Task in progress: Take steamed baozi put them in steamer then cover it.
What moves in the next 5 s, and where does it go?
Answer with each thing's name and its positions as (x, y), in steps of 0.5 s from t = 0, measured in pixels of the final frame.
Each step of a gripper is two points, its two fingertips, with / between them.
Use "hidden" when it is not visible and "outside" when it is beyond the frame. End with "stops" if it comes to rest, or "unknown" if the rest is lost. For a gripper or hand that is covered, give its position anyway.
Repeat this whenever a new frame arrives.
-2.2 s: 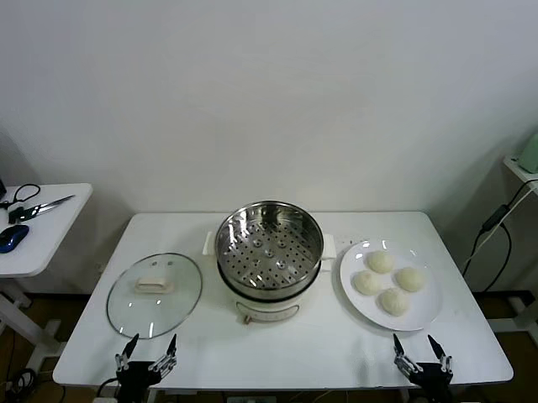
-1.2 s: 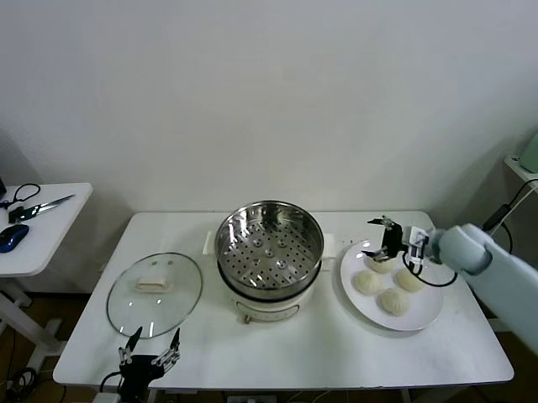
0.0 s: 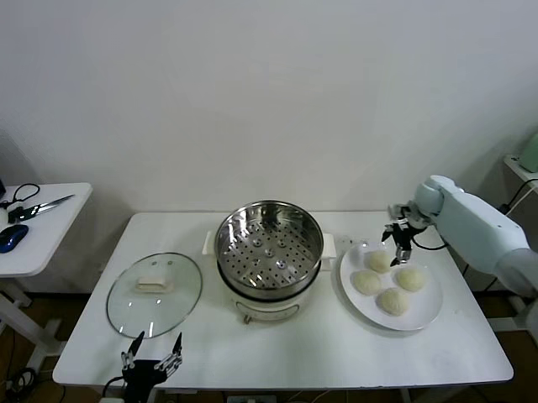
white baozi: (380, 261) (378, 260) (377, 255) (348, 197) (289, 209) (271, 228) stops
robot's right gripper: (382, 246)/(389, 270) (380, 252)/(385, 274) (375, 236)/(382, 256) (320, 184)/(339, 201) (268, 222)/(293, 228) (259, 228)/(283, 231) (259, 228)/(286, 232) (280, 202)/(309, 214) (367, 216)/(386, 243) (377, 254)/(386, 283) (369, 268)/(374, 295)

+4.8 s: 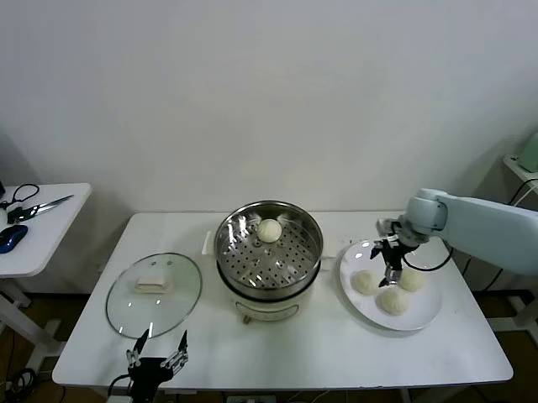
white baozi: (367, 282) (367, 282) (363, 280) (365, 234) (301, 204) (253, 231) (243, 247) stops
robot's right gripper: (372, 263)/(379, 291) (369, 270)/(374, 295) (367, 265)/(370, 288) (358, 205)/(363, 229) (280, 198)/(285, 225) (249, 226)/(254, 251) (243, 236)/(248, 261) (263, 218)/(270, 247) (361, 233)/(373, 263) (397, 273)/(406, 304) (397, 286)/(404, 317)

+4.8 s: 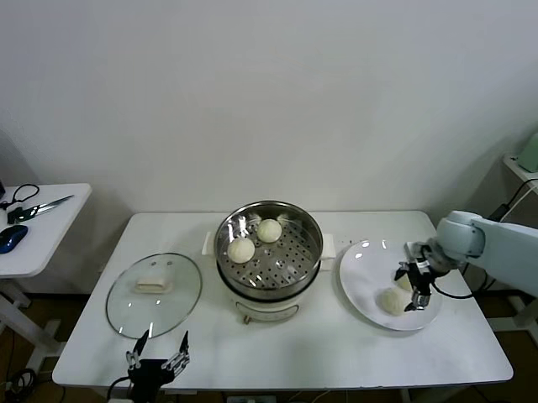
white baozi: (394, 301) (393, 300) (393, 297) (364, 222) (292, 228) (270, 268) (269, 271) stops
robot's right gripper: (399, 283)/(407, 314) (393, 286)/(399, 314) (391, 281)/(398, 306) (341, 203)/(361, 225) (272, 236)/(301, 245) (258, 268)/(286, 273) (256, 277)/(284, 281) (272, 240)/(305, 250) (375, 215)/(400, 239) (413, 244)/(430, 271) (417, 261)/(429, 288)

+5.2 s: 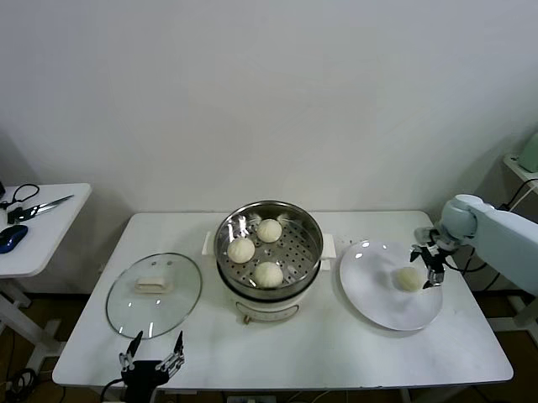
white baozi: (409, 279) (409, 279) (406, 273) (382, 225) (310, 210) (293, 236) (292, 241) (292, 247) stops
robot's left gripper: (143, 330)/(181, 330) (143, 330)/(182, 330) (144, 330)/(183, 329) (146, 327)/(184, 327) (143, 325)/(182, 325) (141, 325)/(180, 325) (141, 326)/(180, 325) (140, 322)/(179, 320) (133, 316)/(173, 316) (124, 302)/(164, 303) (111, 296)/(153, 299)
robot's right gripper: (413, 264)/(425, 291) (411, 267)/(419, 291) (407, 261)/(413, 282) (374, 208)/(382, 231) (305, 202)/(314, 226) (293, 228)/(302, 250) (293, 237)/(302, 260) (290, 222)/(300, 251) (294, 173)/(287, 203) (356, 171)/(333, 191) (415, 227)/(385, 237)

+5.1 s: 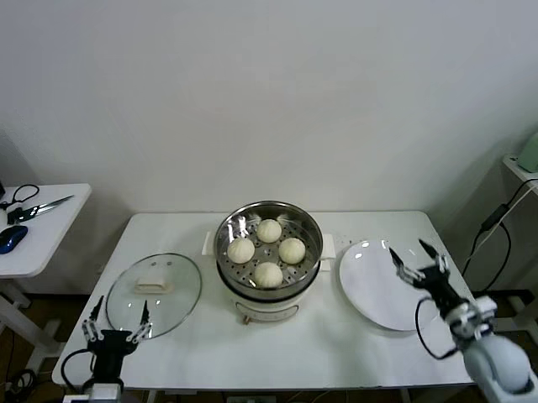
glass lid with white handle: (154, 295) (154, 295) (154, 295) (154, 295) (154, 294) (153, 293) (145, 286) (136, 256) (174, 235) (234, 230) (269, 236)
robot's left gripper: (104, 295)/(147, 299) (103, 286)/(131, 298) (132, 290)/(144, 304) (141, 275)/(149, 291) (142, 263)/(150, 279) (145, 267)/(148, 275) (141, 266)/(142, 268) (117, 227)/(118, 229) (154, 203)/(156, 205) (218, 198)/(219, 201) (263, 205)/(263, 207)
robot's right gripper: (421, 248)/(390, 256) (428, 299)/(395, 302) (427, 318)/(393, 319) (429, 326)/(395, 327) (430, 331)/(395, 332) (426, 333)/(391, 334) (425, 332)/(389, 334) (428, 331)/(392, 332) (425, 327)/(389, 329) (425, 326)/(389, 327) (429, 325)/(392, 326)

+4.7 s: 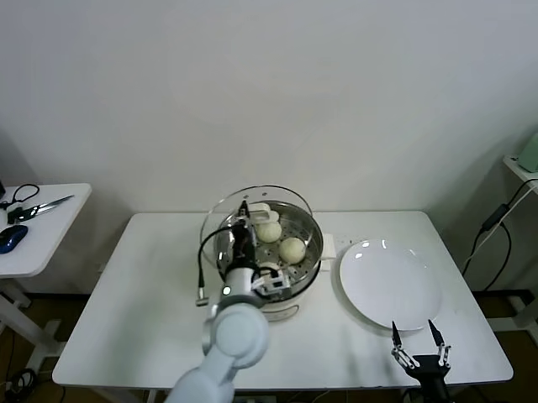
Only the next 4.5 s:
glass lid with white handle: (256, 231) (277, 240) (272, 243) stops
robot's left gripper: (241, 201)/(242, 203) (266, 209)/(267, 211) (263, 213)/(264, 215) (259, 214)/(259, 216) (263, 216)/(263, 218) (262, 216)/(264, 224) (261, 213)/(272, 235) (206, 220)/(241, 237) (138, 270)/(177, 274) (126, 296)/(164, 295)
robot's right gripper: (427, 326)/(391, 327) (429, 326)/(393, 326) (430, 328)/(393, 328) (432, 329)/(395, 329) (431, 330)/(395, 329) (431, 326)/(395, 326) (431, 327)/(394, 325) (424, 322)/(388, 321) (417, 318)/(383, 320) (413, 317)/(379, 320)

